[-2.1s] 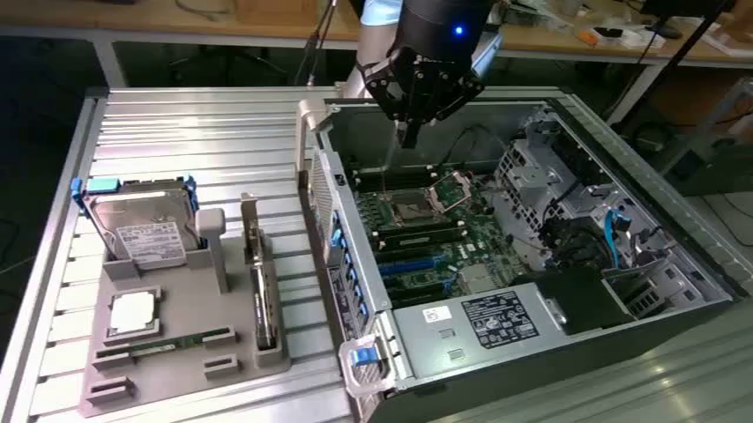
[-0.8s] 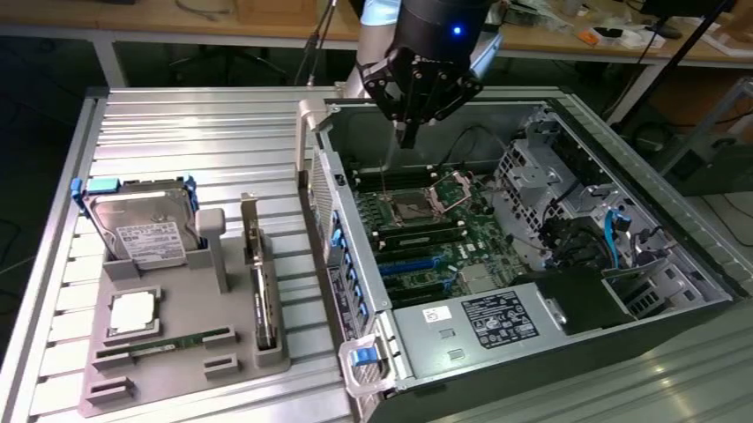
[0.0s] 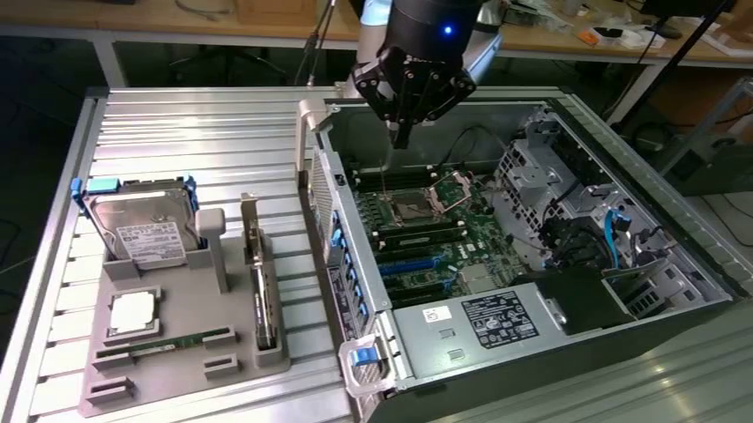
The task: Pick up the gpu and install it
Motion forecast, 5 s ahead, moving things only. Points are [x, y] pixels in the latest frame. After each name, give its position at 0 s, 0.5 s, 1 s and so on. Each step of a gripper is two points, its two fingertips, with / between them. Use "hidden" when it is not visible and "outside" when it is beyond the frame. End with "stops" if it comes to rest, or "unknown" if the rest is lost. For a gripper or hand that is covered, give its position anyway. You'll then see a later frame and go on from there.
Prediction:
black two-finger gripper: [397, 148]/[404, 148] [393, 148]/[400, 148] [389, 149]/[396, 149] [385, 149]/[392, 149] [380, 149]/[387, 149] [375, 149]/[383, 149] [369, 149]/[378, 149] [364, 150]/[371, 150] [358, 150]/[365, 150] [353, 152]/[360, 152] [348, 152]/[355, 152]

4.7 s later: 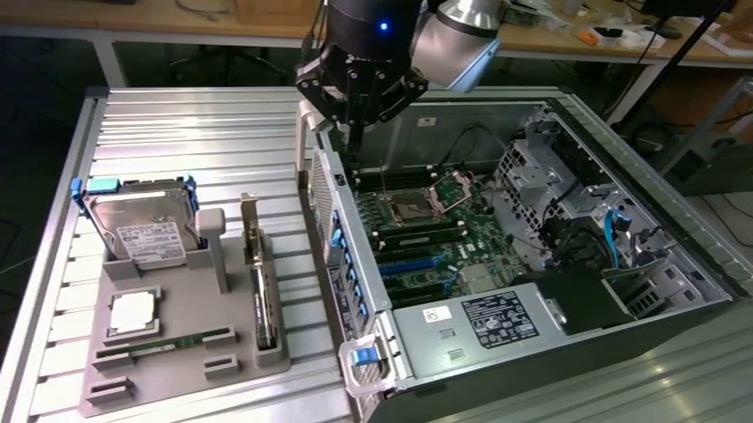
black two-finger gripper: [351, 152]/[358, 152] [345, 152]/[353, 152] [339, 153]/[346, 153] [331, 154]/[338, 154] [323, 154]/[331, 154] [315, 155]/[323, 155] [307, 155]/[315, 155] [300, 156]/[308, 156] [292, 160]/[300, 160] [282, 165]/[291, 165] [272, 169]/[281, 169]

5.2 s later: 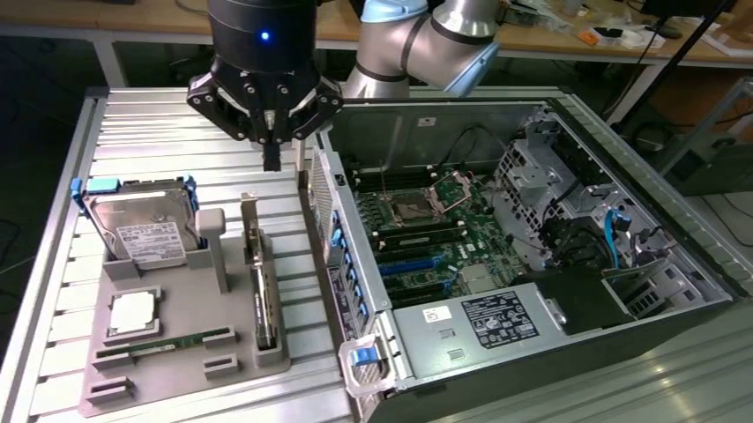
black two-finger gripper: [268, 170]/[277, 170] [260, 174]/[270, 174] [252, 177]/[261, 177] [251, 178]/[260, 178] [249, 179]/[262, 178] [244, 179]/[267, 178] [239, 179]/[271, 178] [234, 179]/[276, 178] stops

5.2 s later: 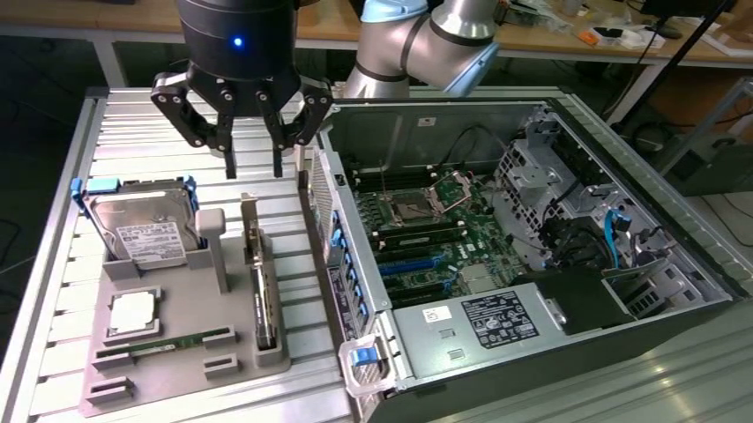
black two-finger gripper: [232, 179]/[278, 177] [231, 182]/[277, 181] [231, 185]/[277, 184] [231, 188]/[277, 187] [231, 190]/[277, 188] [231, 191]/[277, 189] [231, 194]/[277, 192] stops

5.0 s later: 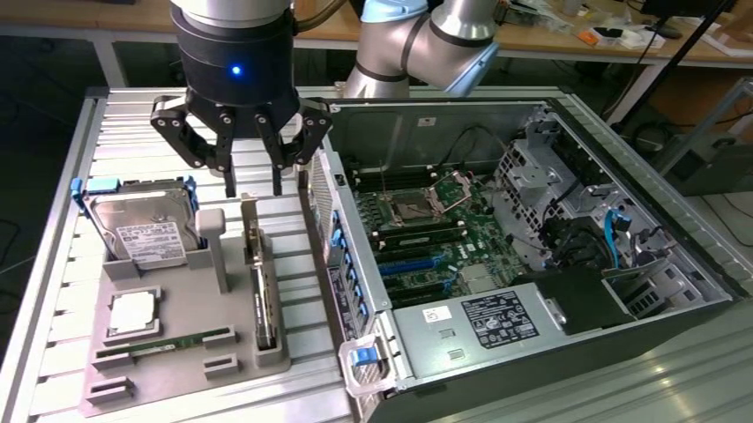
black two-finger gripper: [232, 197]/[277, 195] [233, 206]/[278, 203] [235, 217]/[279, 215] [237, 233]/[281, 231] [239, 249]/[282, 246] [240, 263]/[284, 260] [241, 271]/[284, 268] [242, 279]/[284, 276] [243, 286]/[285, 282] stops

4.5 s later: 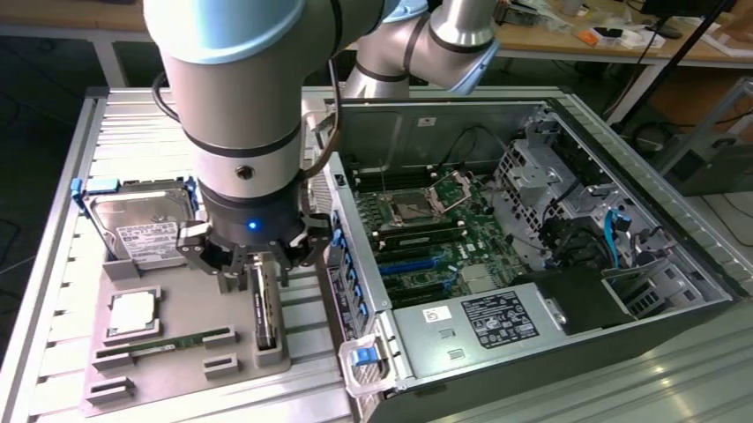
black two-finger gripper: [244, 289]/[285, 286] [241, 289]/[282, 286] [240, 291]/[279, 287] [239, 295]/[278, 291] [243, 297]/[274, 294] [248, 297]/[268, 295] [248, 297]/[268, 295] [248, 296]/[268, 293] [247, 289]/[268, 287] [246, 283]/[267, 281] [246, 283]/[267, 280]

